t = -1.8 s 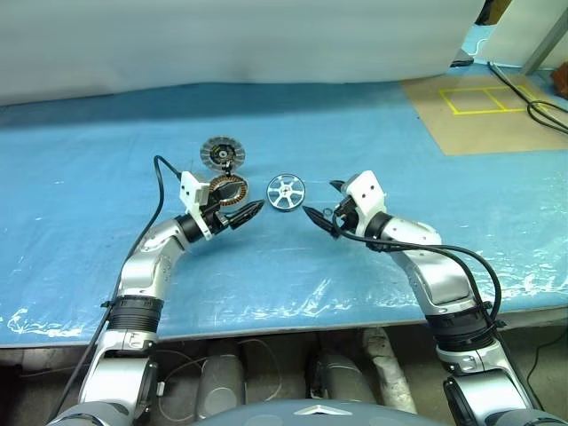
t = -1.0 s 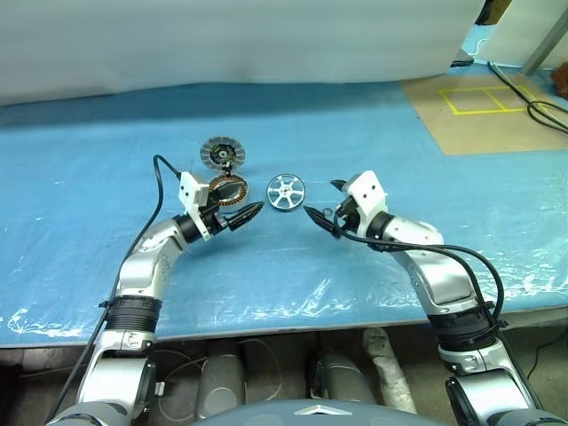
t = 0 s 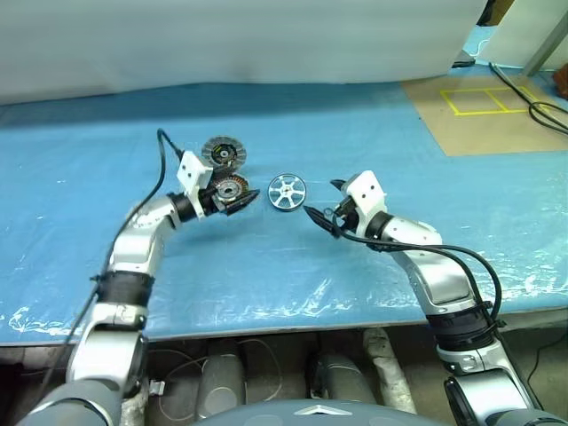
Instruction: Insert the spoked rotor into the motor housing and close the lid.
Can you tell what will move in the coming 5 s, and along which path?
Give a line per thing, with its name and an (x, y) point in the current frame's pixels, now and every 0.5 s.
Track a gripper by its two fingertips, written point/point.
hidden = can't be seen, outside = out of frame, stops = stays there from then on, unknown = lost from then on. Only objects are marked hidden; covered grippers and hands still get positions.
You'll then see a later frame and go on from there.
motor housing with copper coils: (228, 193) (229, 193) (231, 193) (233, 193) (234, 193) (241, 196) (263, 233) (270, 243) stops
round finned motor lid: (224, 154) (225, 154) (227, 153) (229, 153) (231, 153) (235, 157) (259, 190) (268, 197) (270, 196) (267, 197) (265, 197)
left gripper: (238, 168)/(260, 191) (231, 178)/(241, 202) (229, 187)/(232, 212) (233, 193)/(236, 218) (235, 195)/(237, 217) (243, 195)/(245, 213) (264, 230)/(264, 253) (271, 240)/(272, 268) (270, 233)/(274, 264) (250, 225)/(257, 253) (235, 222)/(245, 249)
right gripper: (330, 181)/(303, 206) (333, 185)/(305, 208) (336, 188)/(307, 210) (338, 190)/(308, 212) (338, 191)/(309, 212) (338, 191)/(309, 212) (337, 192)/(307, 213) (337, 194)/(308, 215) (339, 198)/(309, 218) stops

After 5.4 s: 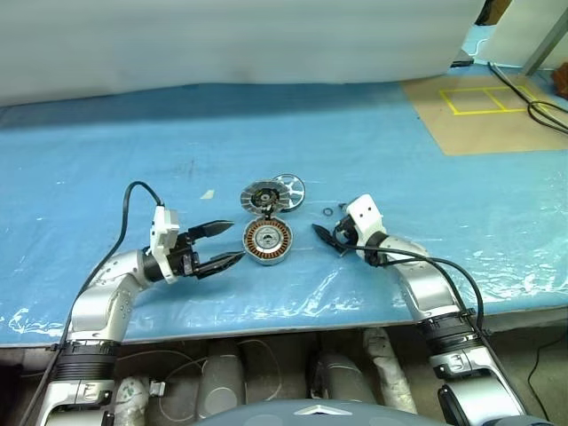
small black ring: (328, 212) (324, 213) (320, 215) (315, 217) (282, 232) (266, 237) stops
left gripper: (234, 223)/(246, 252) (238, 222)/(248, 255) (238, 223)/(248, 256) (239, 224)/(248, 256) (239, 230)/(248, 264) (238, 233)/(249, 267) stops
right gripper: (339, 205)/(311, 224) (332, 207)/(312, 221) (324, 210)/(311, 220) (316, 214)/(311, 218) (283, 227)/(280, 234) (266, 232)/(264, 239) (265, 234)/(263, 240) (264, 234)/(263, 240) (265, 229)/(263, 241) (267, 222)/(264, 242) (265, 227)/(264, 240)

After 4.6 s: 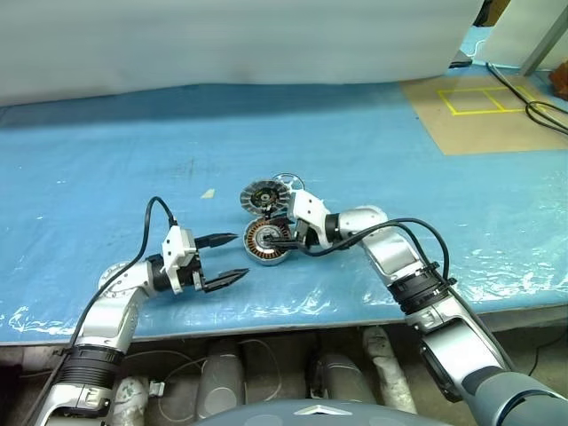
right gripper: (266, 221)/(264, 241) (265, 228)/(263, 240) (264, 233)/(263, 239) (265, 231)/(263, 236) (265, 230)/(263, 235) (264, 228)/(262, 233) (263, 227)/(261, 232) (262, 229)/(260, 234) (260, 232)/(258, 236) (264, 236)/(263, 241) (266, 223)/(264, 227)

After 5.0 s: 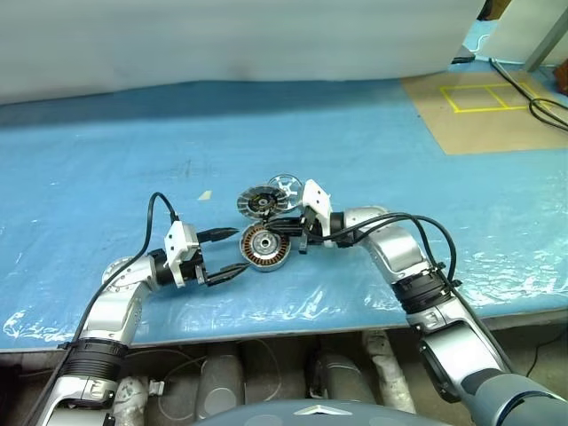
silver spoked rotor: (284, 193) (284, 193) (286, 194) (287, 194) (285, 192) (282, 191) (282, 190) (284, 186) (296, 193) (328, 233) (324, 236)
left gripper: (240, 231)/(250, 264) (240, 231)/(250, 264) (240, 231)/(250, 264) (240, 227)/(251, 260) (240, 218)/(255, 249) (236, 218)/(252, 249) (235, 219)/(251, 250) (238, 220)/(253, 252) (239, 221)/(253, 253) (242, 220)/(255, 252) (243, 220)/(257, 251)
right gripper: (266, 223)/(264, 227) (262, 231)/(260, 235) (264, 234)/(262, 239) (286, 228)/(284, 232) (306, 205)/(306, 215) (279, 184)/(287, 210) (271, 176)/(279, 203) (277, 177)/(279, 193) (295, 190)/(293, 196) (342, 234)/(338, 243) (341, 241)/(348, 270)

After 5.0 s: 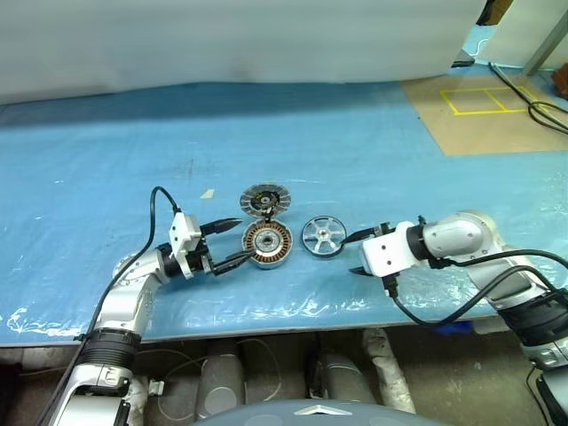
silver spoked rotor: (324, 236) (324, 235) (325, 233) (324, 235) (322, 235) (324, 236) (325, 237) (325, 237) (323, 232) (306, 220) (281, 224)
left gripper: (243, 220)/(257, 251) (244, 222)/(257, 253) (243, 225)/(256, 256) (244, 222)/(257, 253) (245, 221)/(258, 252) (246, 221)/(259, 253) (248, 222)/(260, 253) (250, 225)/(260, 258) (251, 226)/(260, 262) (250, 230)/(259, 266) (247, 230)/(256, 266)
right gripper: (341, 241)/(348, 270) (319, 197)/(320, 226) (314, 202)/(319, 227) (315, 211)/(322, 236) (316, 217)/(324, 243) (320, 220)/(327, 245) (323, 224)/(330, 246) (325, 225)/(331, 246) (324, 221)/(328, 239) (308, 209)/(311, 227) (284, 213)/(285, 231)

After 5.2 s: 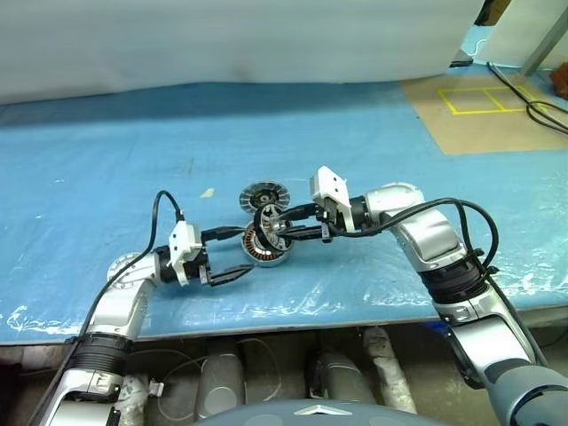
silver spoked rotor: (272, 228) (269, 231) (270, 231) (267, 235) (265, 239) (265, 239) (265, 239) (266, 239) (266, 239) (266, 239) (272, 239)
left gripper: (246, 230)/(256, 265) (246, 226)/(256, 263) (246, 228)/(256, 264) (245, 228)/(255, 264) (245, 228)/(255, 264) (245, 228)/(255, 264) (245, 229)/(255, 264) (241, 222)/(252, 255) (231, 206)/(244, 235) (218, 185)/(236, 209) (242, 176)/(245, 178)
right gripper: (276, 217)/(276, 234) (272, 219)/(271, 235) (272, 219)/(271, 235) (273, 214)/(271, 236) (272, 213)/(270, 233) (271, 217)/(269, 231) (270, 222)/(268, 230) (271, 224)/(268, 229) (275, 227)/(272, 231) (277, 227)/(274, 232) (272, 229)/(270, 233)

